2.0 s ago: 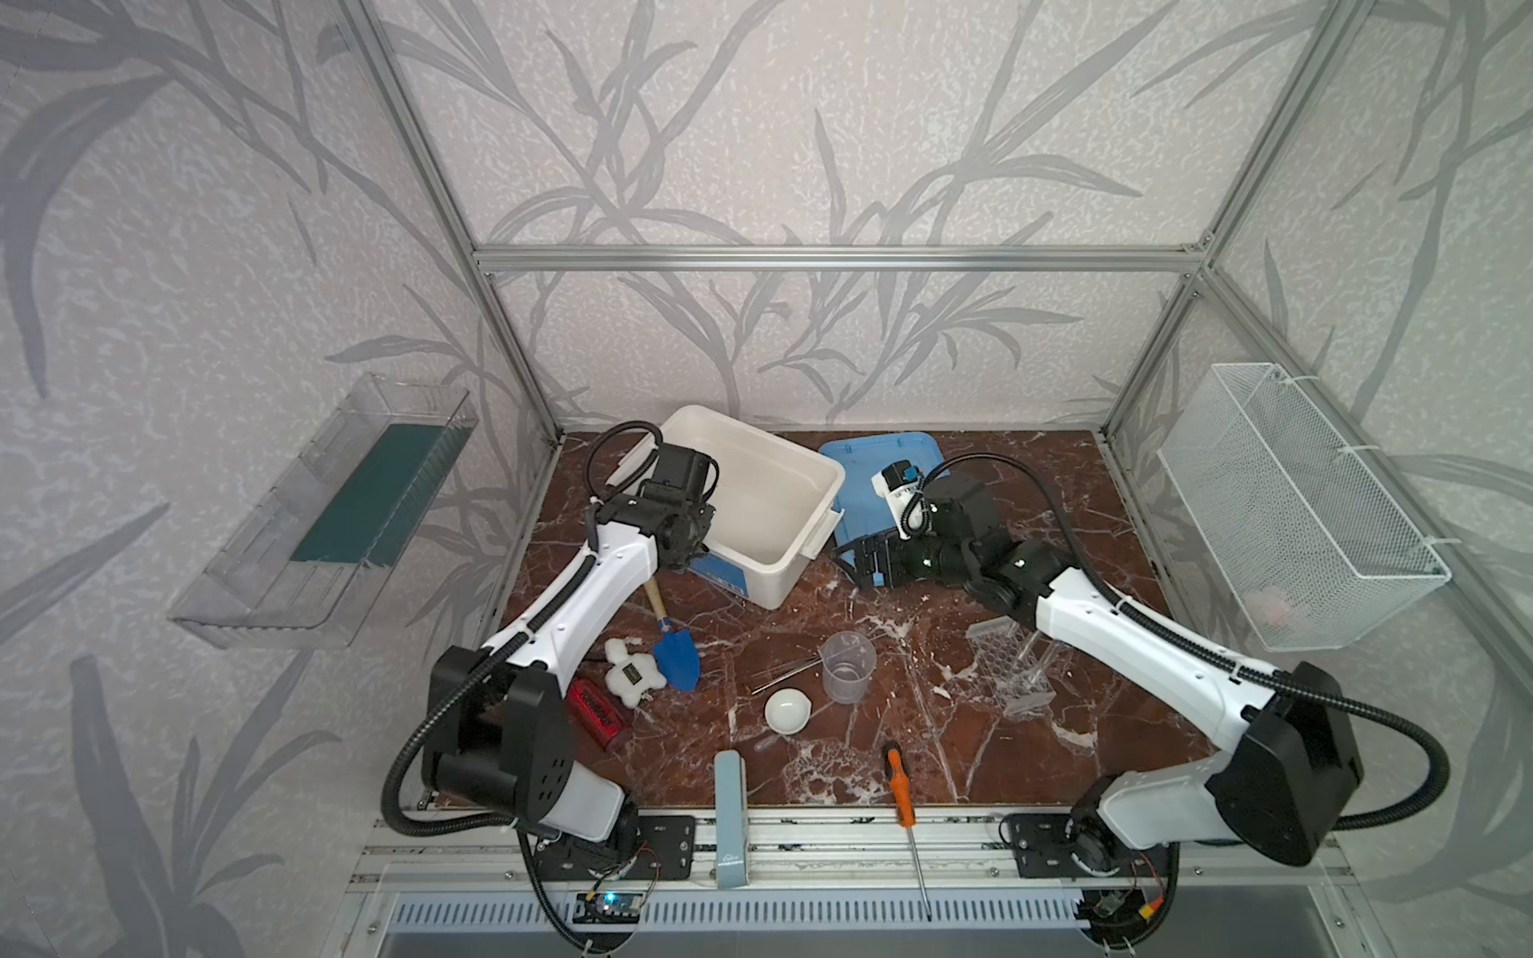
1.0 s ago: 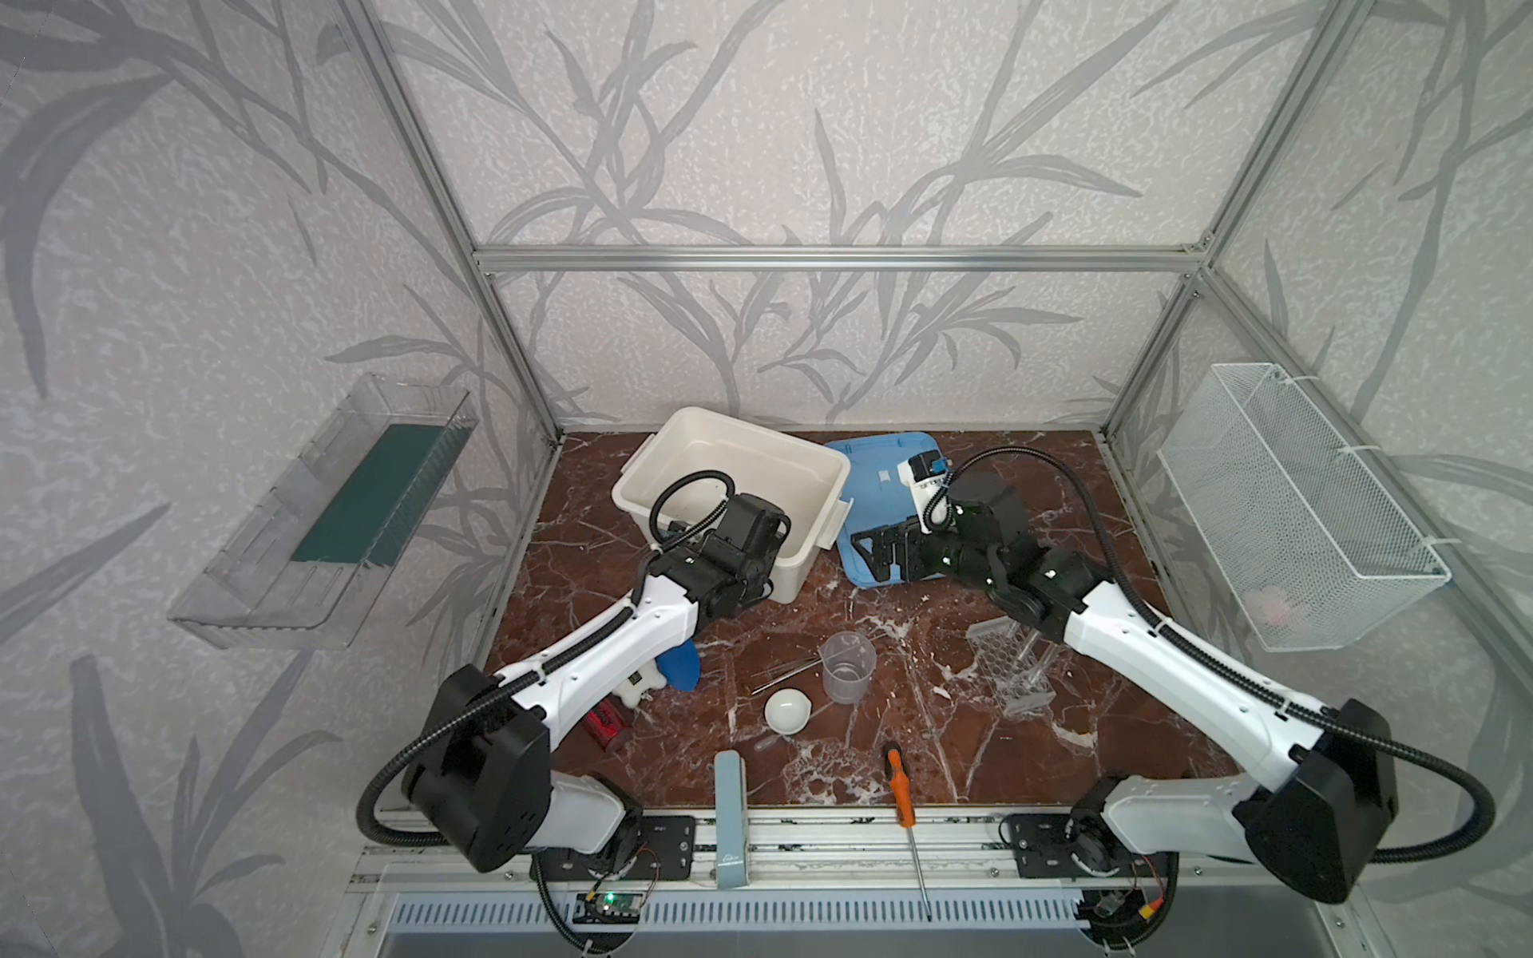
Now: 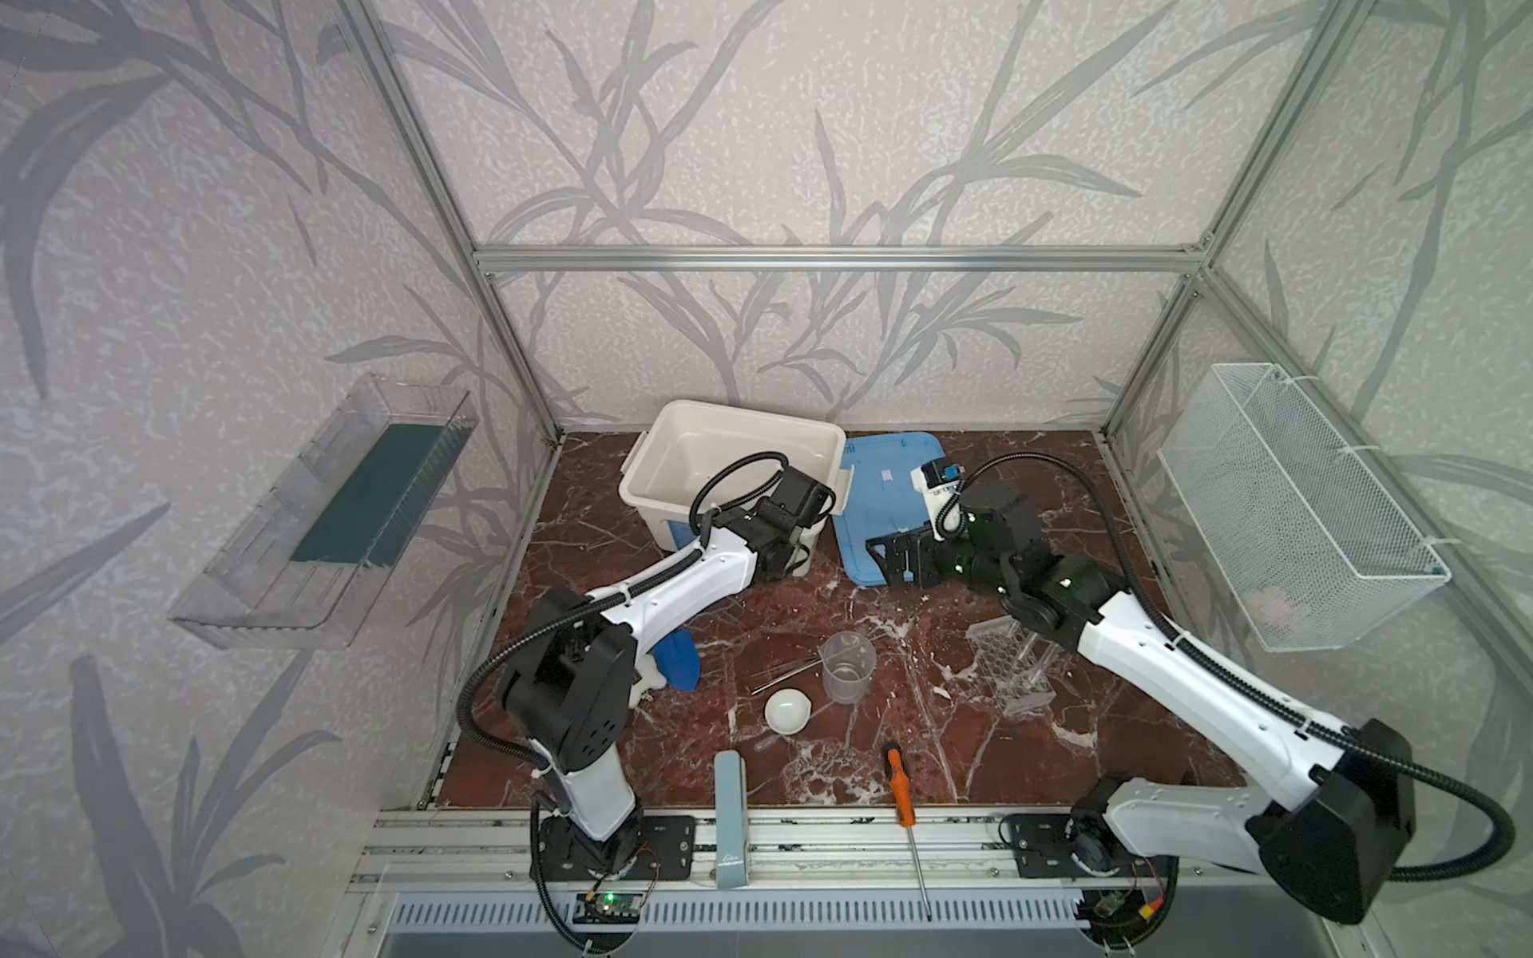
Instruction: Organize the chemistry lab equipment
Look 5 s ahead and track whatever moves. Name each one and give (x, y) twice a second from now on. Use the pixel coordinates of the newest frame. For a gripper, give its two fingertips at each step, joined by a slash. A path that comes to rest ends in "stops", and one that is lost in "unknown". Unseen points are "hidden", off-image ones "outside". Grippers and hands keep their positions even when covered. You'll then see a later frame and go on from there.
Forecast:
robot's left gripper: (774, 544)/(778, 519) (727, 541)/(738, 497) (662, 543)/(668, 511) (661, 554)/(663, 533) (675, 572)/(683, 515) (664, 571)/(702, 517) (739, 625)/(801, 609) (799, 676)/(864, 670) (824, 685)/(886, 674) (840, 657)/(901, 647) (853, 636)/(916, 636)
robot's right gripper: (869, 543)/(924, 527) (875, 543)/(930, 527) (876, 544)/(931, 528) (875, 544)/(931, 528) (879, 545)/(934, 529) (890, 583)/(942, 560) (912, 614)/(964, 590) (915, 626)/(968, 606) (922, 632)/(976, 613) (933, 631)/(989, 611) (949, 623)/(1007, 608)

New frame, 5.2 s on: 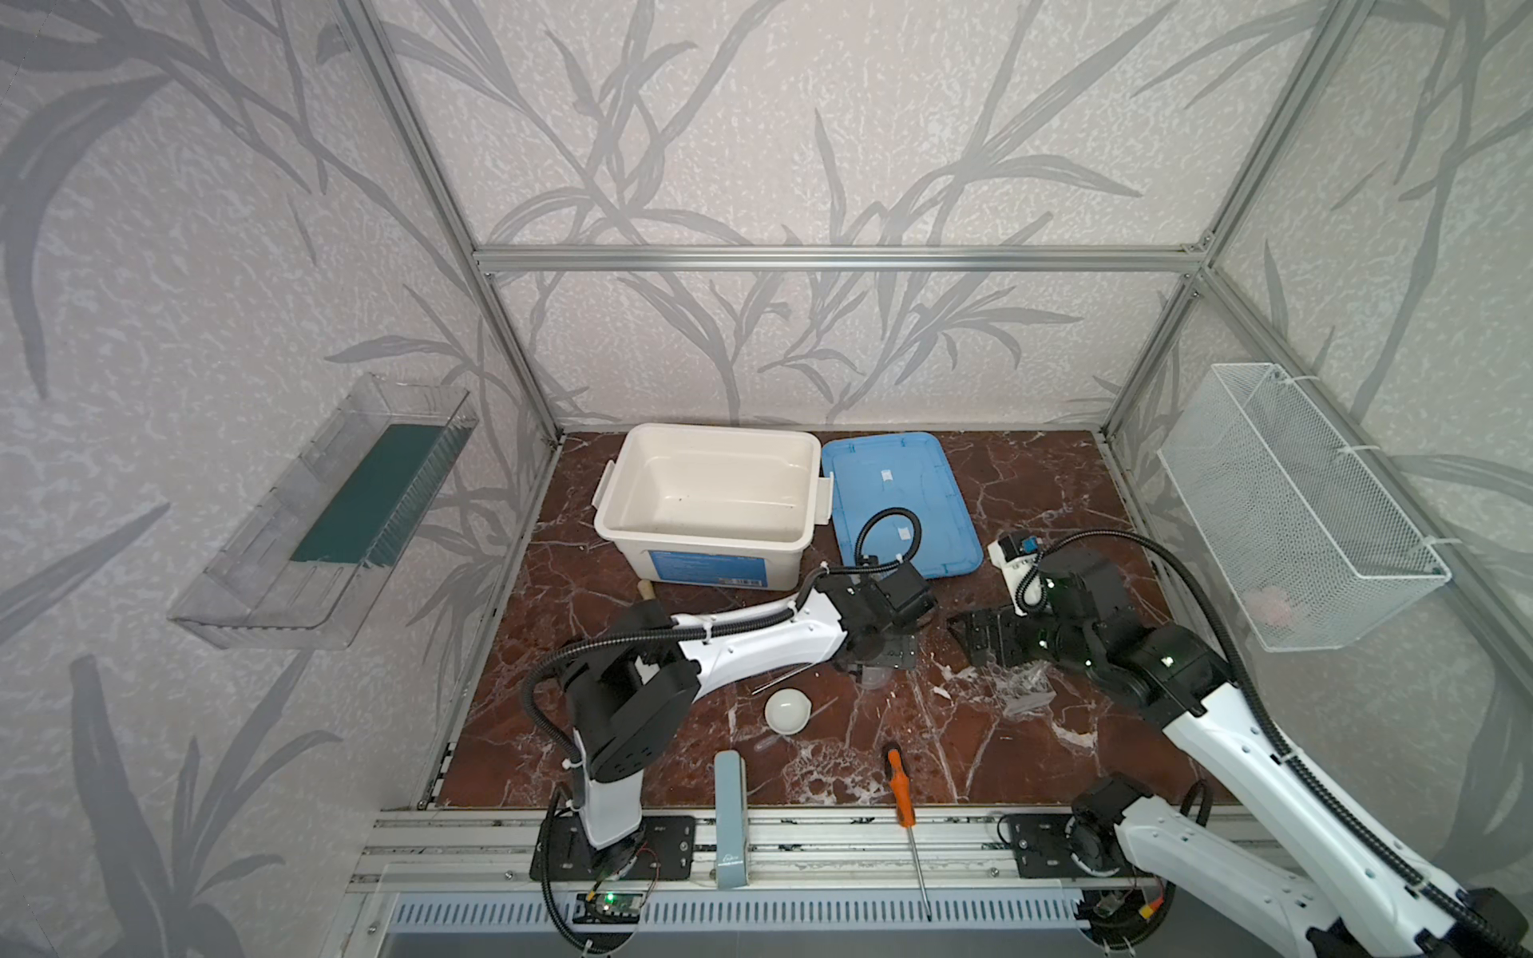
robot's left gripper: (838, 644)/(900, 648) (820, 662)/(883, 669) (831, 659)/(881, 666) (835, 626)/(880, 631) (738, 501)/(784, 495) (665, 476)/(703, 464) (647, 486)/(683, 475) (652, 485)/(687, 472) (658, 491)/(694, 478) (657, 503)/(696, 489) (656, 506)/(698, 492)
robot's right gripper: (948, 625)/(1006, 610) (945, 625)/(1002, 611) (944, 624)/(1001, 611) (942, 620)/(998, 609) (851, 546)/(899, 525) (750, 572)/(798, 549) (727, 592)/(775, 572) (745, 545)/(795, 536) (758, 554)/(809, 545) (770, 548)/(821, 539) (772, 550)/(823, 541)

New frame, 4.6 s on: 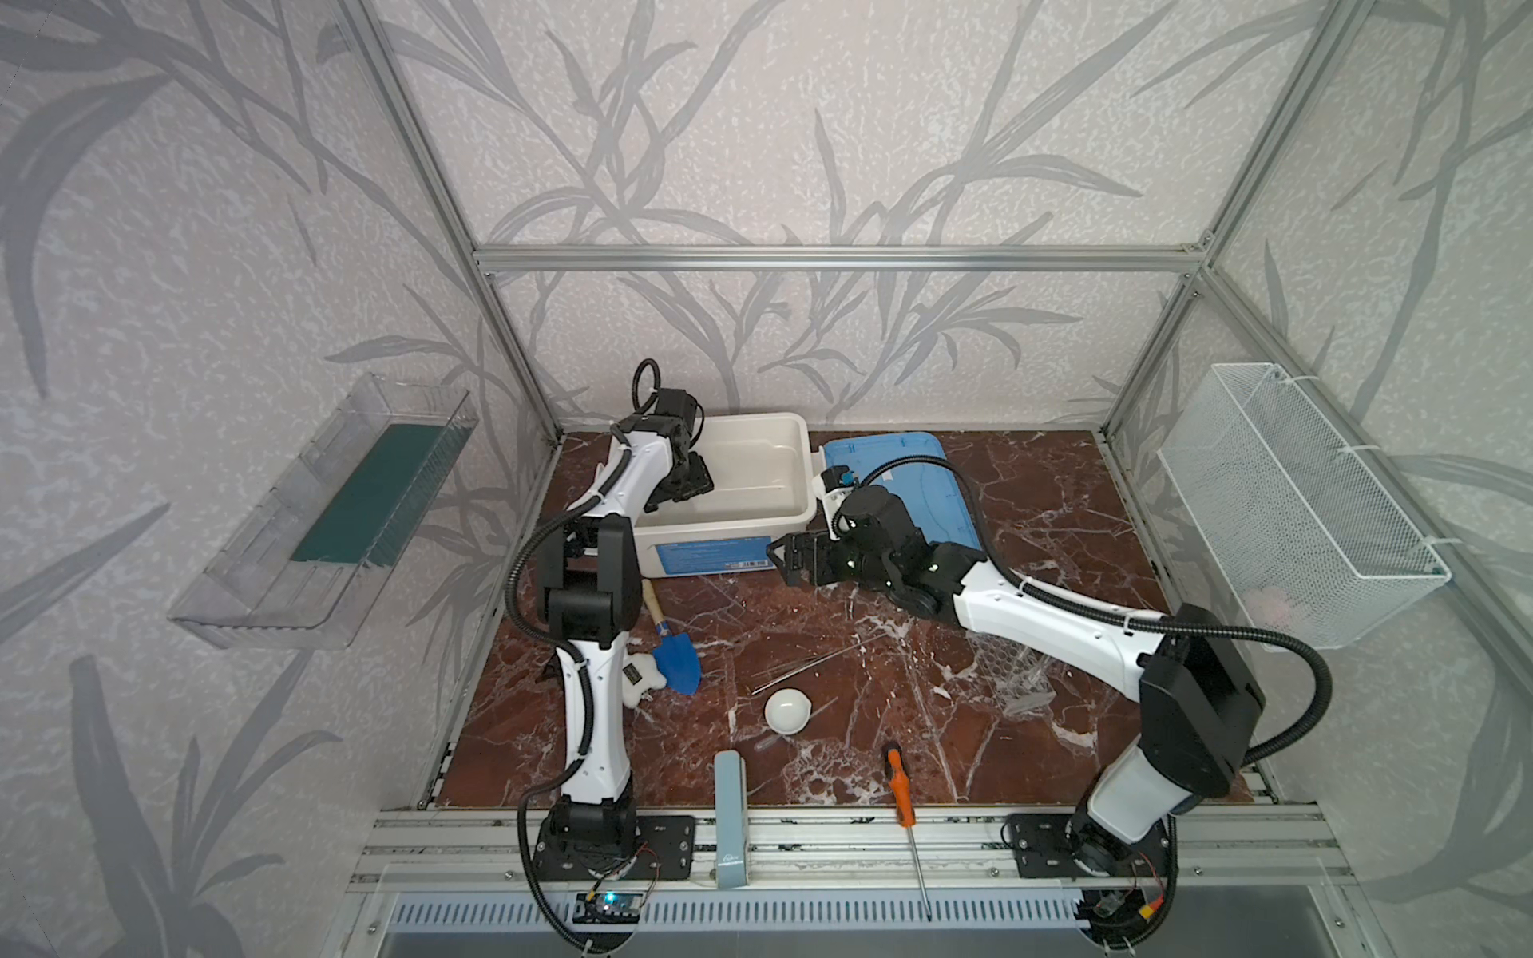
robot's left gripper: (657, 503)/(696, 489) (655, 507)/(699, 492) (648, 501)/(700, 484) (638, 444)/(699, 425) (684, 498)/(751, 498) (747, 613)/(783, 620) (768, 653)/(799, 660) (777, 657)/(803, 663) stops
robot's right gripper: (770, 547)/(821, 539) (773, 550)/(824, 541) (793, 536)/(845, 529) (820, 554)/(871, 535) (882, 635)/(931, 606) (897, 657)/(948, 630) stops

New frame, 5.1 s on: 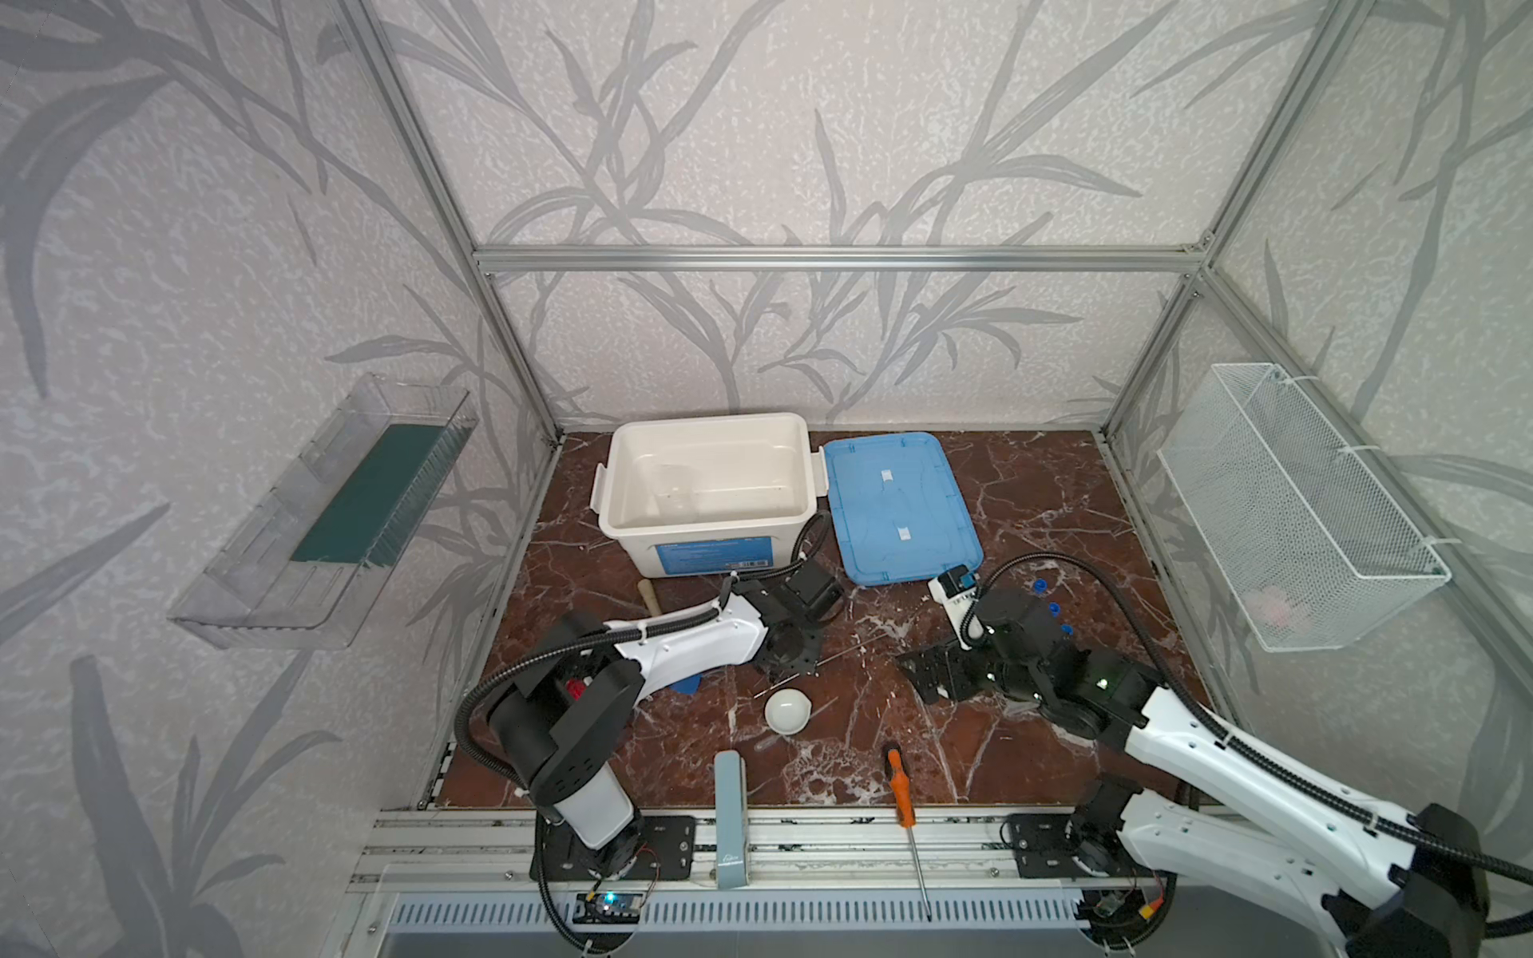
robot's left gripper: (780, 649)/(803, 655) (779, 654)/(799, 659) (784, 651)/(793, 654) (792, 640)/(793, 640) (781, 576)/(782, 576) (722, 475)/(723, 476) (715, 468)/(716, 469) (706, 496)/(707, 497) (695, 507)/(696, 508) (702, 525)/(702, 526) (699, 526)/(701, 530)
robot's right gripper: (899, 660)/(951, 636) (899, 662)/(952, 638) (899, 661)/(952, 639) (901, 666)/(954, 644) (895, 649)/(947, 628) (840, 560)/(888, 538) (815, 520)/(861, 505) (808, 530)/(851, 521) (798, 534)/(838, 525) stops

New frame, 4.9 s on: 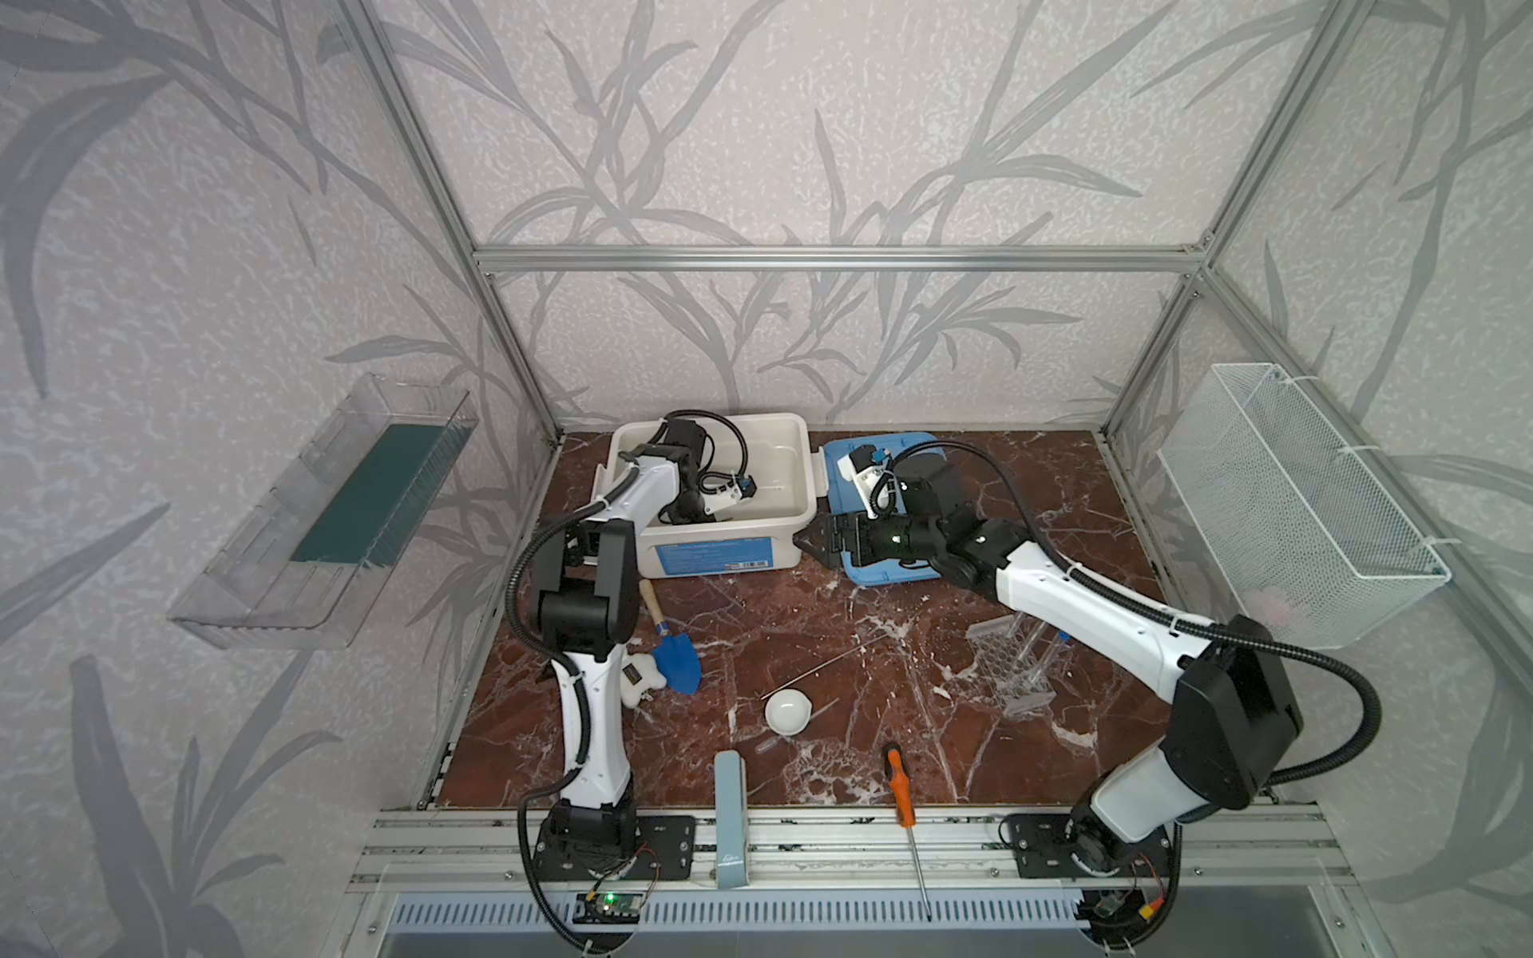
robot's left gripper: (700, 527)/(701, 529) (694, 520)/(698, 528) (699, 500)/(709, 521) (694, 403)/(734, 450) (720, 443)/(784, 466) (741, 616)/(800, 632) (749, 693)/(804, 708) (752, 706)/(807, 721) (761, 707)/(815, 720) stops
robot's right gripper: (795, 538)/(836, 529) (796, 537)/(837, 529) (805, 530)/(848, 520) (833, 528)/(878, 513) (887, 603)/(933, 582) (904, 657)/(948, 633) (903, 663)/(950, 642) stops

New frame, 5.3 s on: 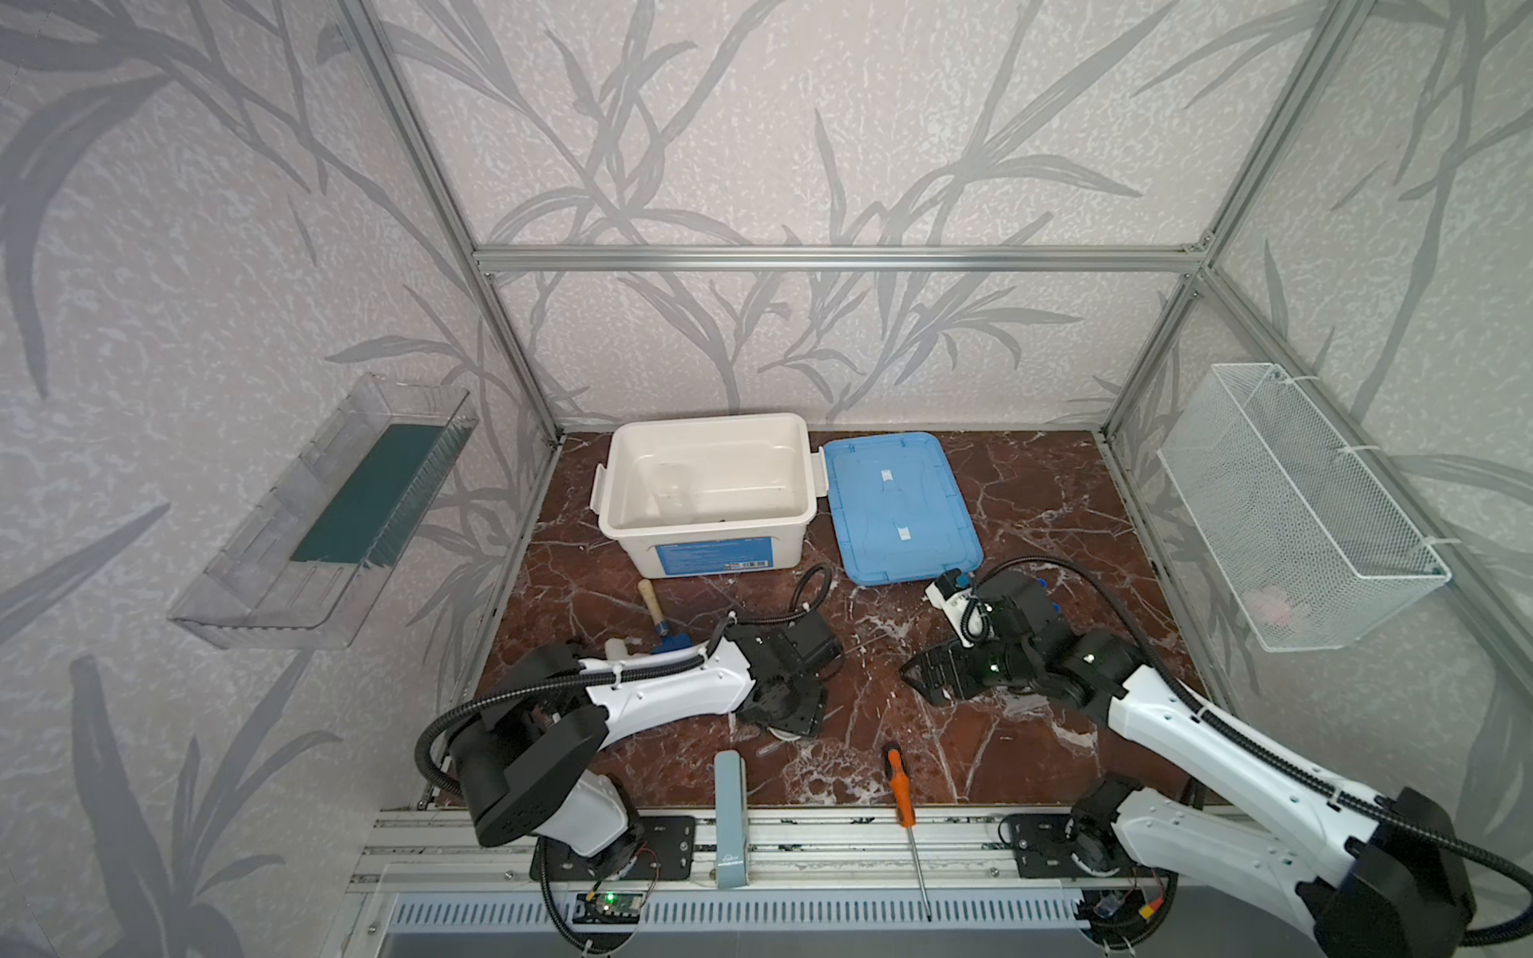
robot's left gripper: (768, 709)/(814, 722) (770, 714)/(815, 728) (770, 711)/(809, 723) (778, 665)/(819, 675) (737, 520)/(780, 520) (756, 480)/(793, 478) (764, 498)/(798, 493) (766, 517)/(798, 510) (765, 525)/(796, 519) (760, 522)/(797, 515) (745, 473)/(792, 467)
robot's right gripper: (901, 674)/(949, 653) (901, 674)/(949, 653) (901, 674)/(949, 653) (896, 649)/(943, 628) (864, 557)/(912, 544) (825, 512)/(872, 506) (820, 509)/(865, 506) (816, 516)/(860, 513) stops

